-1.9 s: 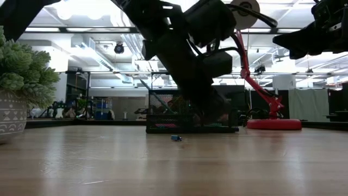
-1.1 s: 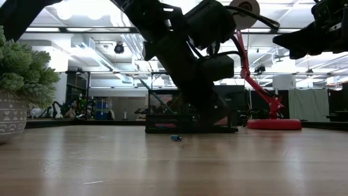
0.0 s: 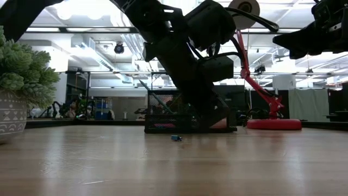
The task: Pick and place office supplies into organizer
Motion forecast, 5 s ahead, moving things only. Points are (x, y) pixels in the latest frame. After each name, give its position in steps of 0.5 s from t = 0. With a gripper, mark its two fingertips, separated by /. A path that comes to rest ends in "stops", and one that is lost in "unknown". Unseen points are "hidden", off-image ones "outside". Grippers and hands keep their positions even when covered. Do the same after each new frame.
robot's left gripper: (208, 113)/(210, 115) (208, 106)/(213, 114) (213, 89)/(218, 95) (203, 63)/(209, 64) (174, 83)/(183, 79) (166, 105)/(176, 103) (168, 117)/(179, 116) (167, 118)/(180, 117) (175, 132)/(188, 132) (168, 135)/(180, 135) (169, 135)/(182, 134)

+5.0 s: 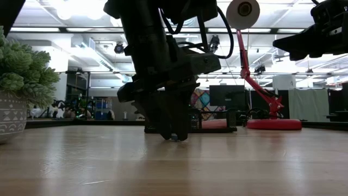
small blue binder clip: (176, 138) (176, 138) (176, 138) (176, 138) (177, 136) (182, 128) (185, 105) (172, 96) (163, 101) (156, 108) (154, 113)
robot's left gripper: (169, 135)/(182, 134) (171, 135)/(183, 134) (173, 134)/(178, 135) (174, 137)/(176, 137) (174, 133)/(176, 133) (180, 126)/(182, 126) (184, 102)/(186, 102) (169, 91)/(170, 91) (159, 98)/(159, 99) (154, 106)/(155, 107) (153, 110)/(154, 111)

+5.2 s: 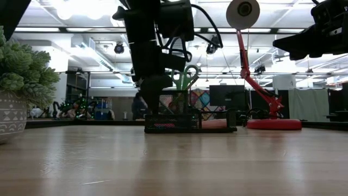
small blue binder clip: (154, 114) (155, 114) (155, 121) (156, 126) stops
robot's left gripper: (153, 111)/(154, 112) (153, 111)/(154, 112) (153, 110)/(154, 113) (158, 96)/(160, 98) (179, 60)/(179, 60) (174, 33)/(174, 33) (153, 40)/(153, 40) (123, 35)/(123, 35) (103, 55)/(103, 55) (89, 58)/(89, 58) (86, 58)/(86, 58)
robot's right gripper: (273, 45)/(273, 45) (273, 45)/(273, 45) (273, 45)/(273, 45) (273, 45)/(273, 45) (273, 45)/(273, 46) (273, 47)/(273, 47) (273, 47)/(273, 47) (273, 50)/(273, 50) (273, 54)/(273, 54) stops

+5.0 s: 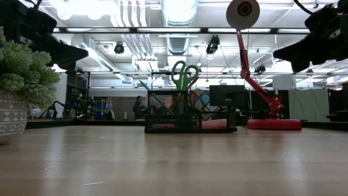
robot's left gripper: (86, 58)/(86, 58) (86, 57)/(86, 57) (87, 55)/(87, 55) (87, 56)/(87, 56) (87, 56)/(87, 56) (87, 57)/(87, 57) (87, 62)/(87, 62) (87, 65)/(87, 65) stops
robot's right gripper: (273, 56)/(273, 56) (273, 53)/(273, 53) (274, 47)/(270, 51) (256, 41)/(257, 42) (237, 50)/(239, 48) (229, 72)/(231, 69) (215, 89)/(217, 86) (213, 104)/(215, 101) (209, 114)/(210, 111) (216, 124)/(214, 120) (215, 127)/(213, 122)

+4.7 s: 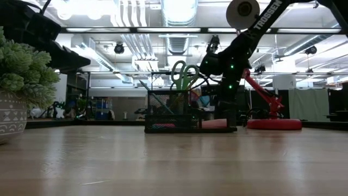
robot's right gripper: (216, 127)/(215, 123) (215, 127)/(214, 123) (216, 127)/(215, 125) (217, 127)/(217, 127) (213, 122)/(213, 122) (210, 113)/(210, 113) (211, 101)/(211, 101) (212, 98)/(212, 98) (212, 102)/(212, 102) (211, 103)/(211, 103) (207, 106)/(207, 105)

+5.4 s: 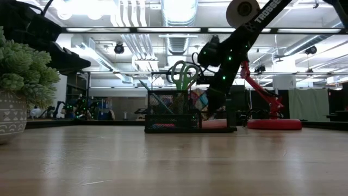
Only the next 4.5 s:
teal sticky note pad: hidden hidden hidden hidden (213, 119) (213, 114) (215, 102) (217, 89) (218, 84) (217, 88)
robot's right gripper: (207, 116)/(209, 113) (210, 126)/(212, 122) (213, 135)/(214, 133) (215, 131)/(215, 131) (215, 117)/(215, 117) (214, 112)/(214, 112) (216, 94)/(216, 94) (221, 81)/(221, 81) (221, 74)/(221, 74) (220, 76)/(220, 76)

